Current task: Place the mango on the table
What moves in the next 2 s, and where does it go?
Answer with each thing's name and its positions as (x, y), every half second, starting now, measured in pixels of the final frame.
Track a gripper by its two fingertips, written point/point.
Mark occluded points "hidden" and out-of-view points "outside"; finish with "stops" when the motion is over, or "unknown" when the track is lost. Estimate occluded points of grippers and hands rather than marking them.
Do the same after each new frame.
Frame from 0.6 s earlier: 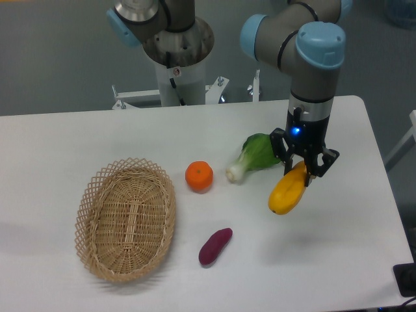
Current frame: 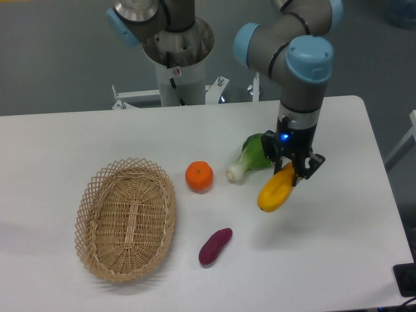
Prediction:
yellow mango: (277, 188) (251, 197) (231, 205) (224, 205) (227, 205)
gripper: (295, 184)/(279, 175) (268, 188)/(254, 179) (246, 201)/(234, 191) (242, 201)/(226, 187) (255, 205)/(229, 184)

